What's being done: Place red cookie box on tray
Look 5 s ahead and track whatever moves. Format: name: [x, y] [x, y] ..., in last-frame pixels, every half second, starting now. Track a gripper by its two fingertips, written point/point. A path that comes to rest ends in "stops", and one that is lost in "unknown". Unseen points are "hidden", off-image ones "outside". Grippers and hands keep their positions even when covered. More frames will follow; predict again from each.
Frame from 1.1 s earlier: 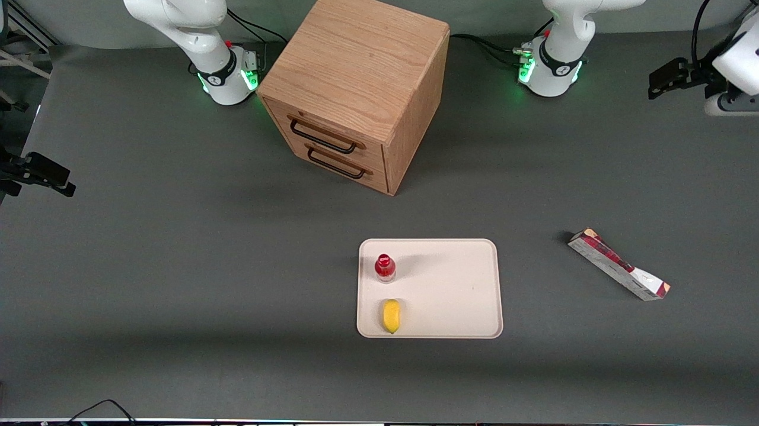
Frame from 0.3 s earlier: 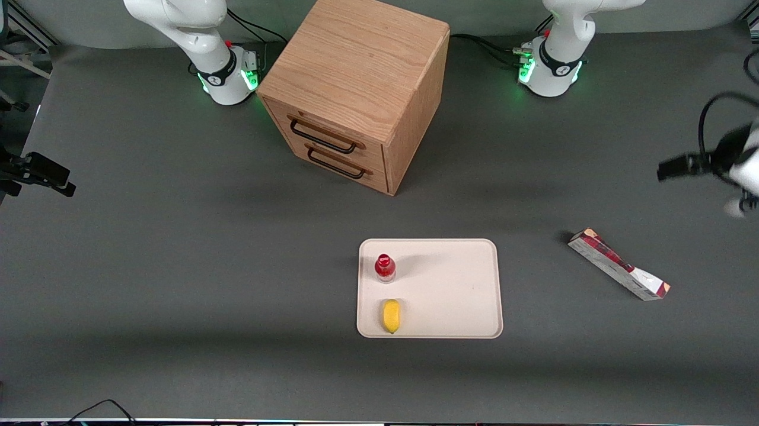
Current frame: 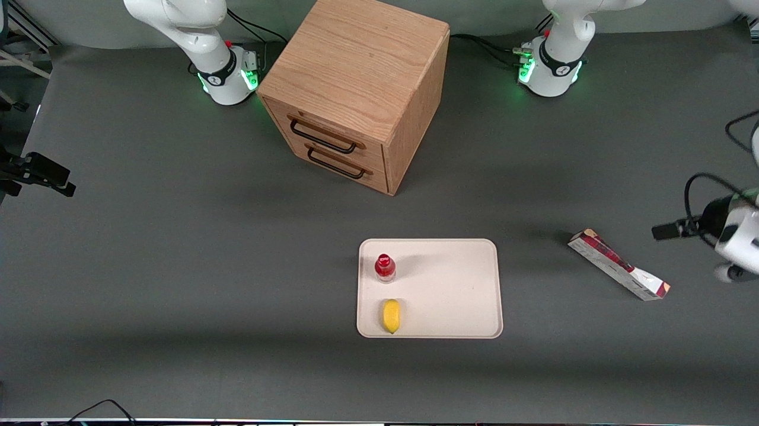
red cookie box: [618, 264] [618, 264] [619, 263] [617, 260] [611, 257] [546, 256] [496, 263] [486, 276] stops
gripper: [655, 235]/[699, 227] [625, 271]/[660, 263] [613, 270]/[632, 266] [632, 271]/[635, 270] [629, 265]/[633, 265] [537, 253]/[541, 253] [479, 273]/[482, 273] [476, 284]/[487, 284] [494, 280]/[532, 277] [571, 216]/[620, 215] [633, 142]/[685, 144]

